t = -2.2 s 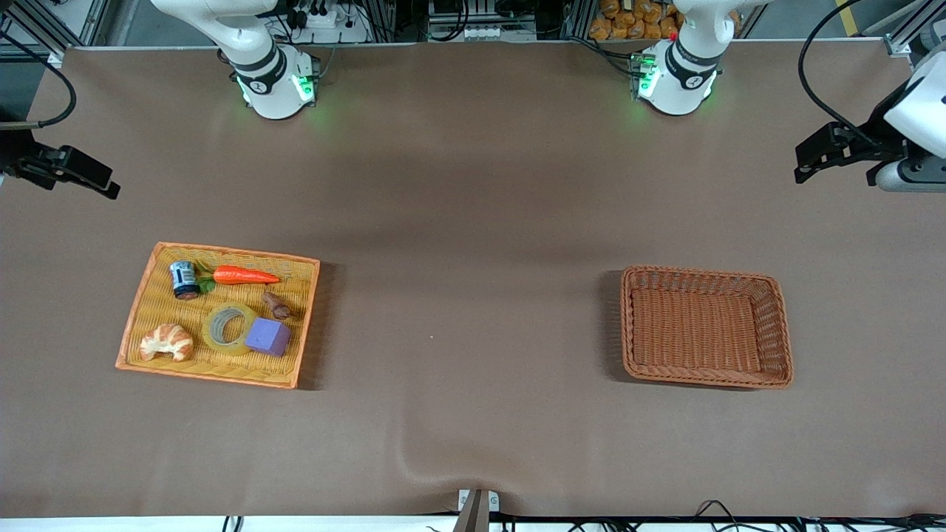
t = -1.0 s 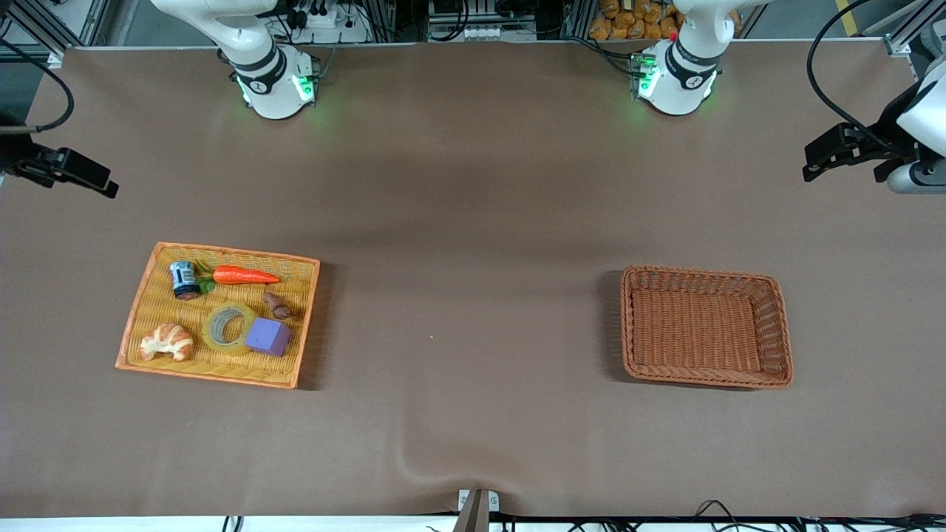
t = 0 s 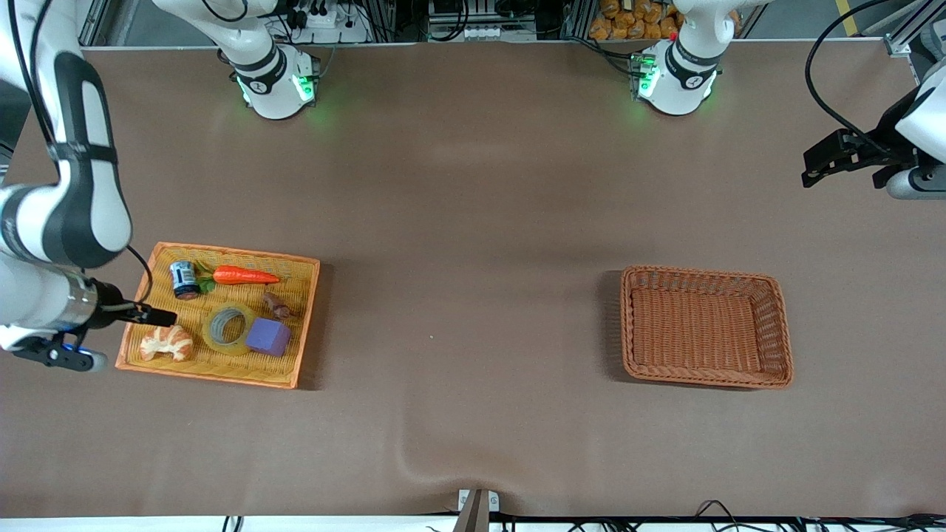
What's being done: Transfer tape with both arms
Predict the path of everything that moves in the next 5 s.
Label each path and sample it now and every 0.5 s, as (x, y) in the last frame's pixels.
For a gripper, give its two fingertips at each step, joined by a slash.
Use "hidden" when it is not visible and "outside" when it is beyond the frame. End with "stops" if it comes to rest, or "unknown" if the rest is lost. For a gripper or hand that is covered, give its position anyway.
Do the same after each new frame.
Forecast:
yellow tape roll: (231, 328) (231, 328) (231, 328) (231, 328) (232, 331) (222, 328) (241, 319) (322, 308) (411, 307) (459, 305) (477, 303)
robot's left gripper: (807, 182)/(872, 182) (806, 189)/(870, 188) (806, 193)/(870, 193) (804, 202)/(867, 202) (798, 210)/(860, 210) (797, 212)/(858, 212) (797, 203)/(860, 204) (797, 203)/(861, 204) (797, 203)/(860, 204) (795, 203)/(858, 204) (784, 203)/(847, 205)
robot's right gripper: (128, 309)/(172, 319) (150, 319)/(190, 324) (177, 324)/(216, 328) (190, 326)/(226, 329) (214, 330)/(223, 332) (198, 325)/(207, 327) (198, 315)/(208, 317) (308, 299)/(318, 302) (386, 302)/(394, 307) (450, 289)/(458, 294) (459, 291)/(467, 296)

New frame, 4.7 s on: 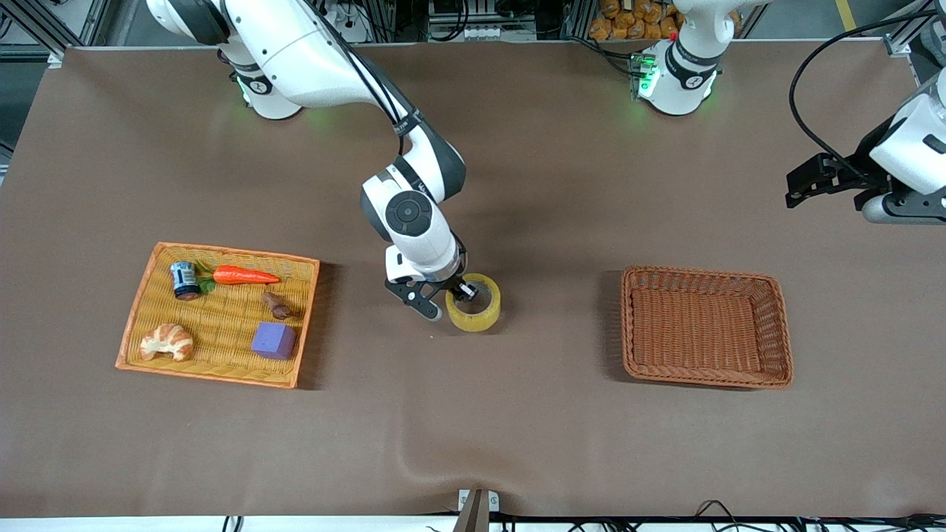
yellow tape roll: (473, 301) (480, 304) (478, 309) (476, 312) (476, 312) (476, 312) (476, 312) (476, 312) (482, 312) (536, 319) (590, 325)
robot's left gripper: (790, 203)/(853, 205) (765, 208)/(826, 212) (699, 232)/(755, 233) (652, 233)/(707, 236) (600, 241)/(650, 248) (521, 260)/(566, 260) (500, 289)/(541, 288) (482, 303)/(522, 303) (478, 305)/(507, 306) (500, 313)/(510, 313) (587, 325)/(597, 324)
robot's right gripper: (453, 291)/(461, 296) (461, 293)/(469, 298) (446, 295)/(475, 315) (335, 297)/(378, 313) (213, 287)/(260, 292) (136, 278)/(184, 284) (58, 254)/(113, 257) (36, 223)/(97, 227) (47, 221)/(108, 223) (73, 217)/(133, 216) (69, 213)/(130, 213)

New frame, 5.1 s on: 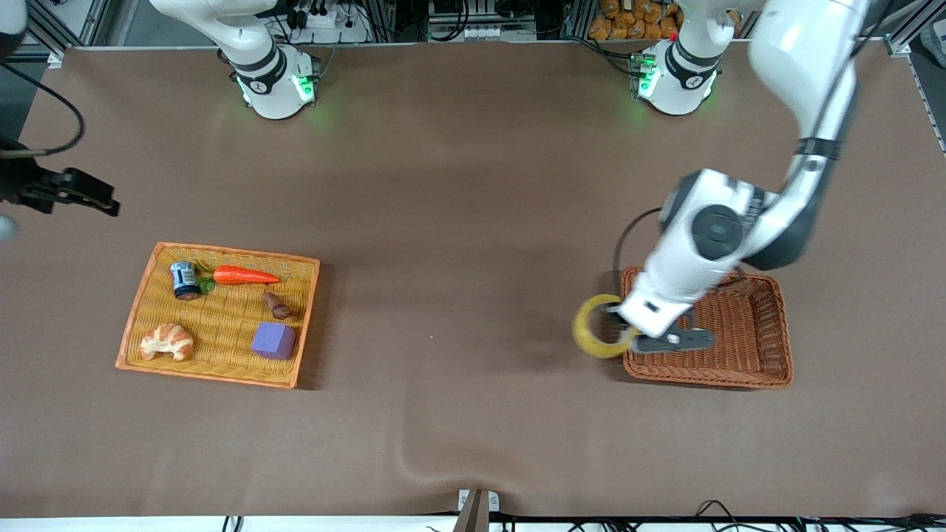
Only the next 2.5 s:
yellow tape roll: (605, 327) (640, 319) (675, 312) (683, 310) stops
robot's left gripper: (622, 326)/(632, 325) (707, 318)/(717, 318) (690, 313)/(719, 317) (706, 284)/(760, 291) (743, 201)/(810, 201) (773, 190)/(836, 185)
robot's right gripper: (55, 208)/(116, 210) (9, 193)/(70, 199) (33, 191)/(96, 192) (35, 190)/(99, 190) stops

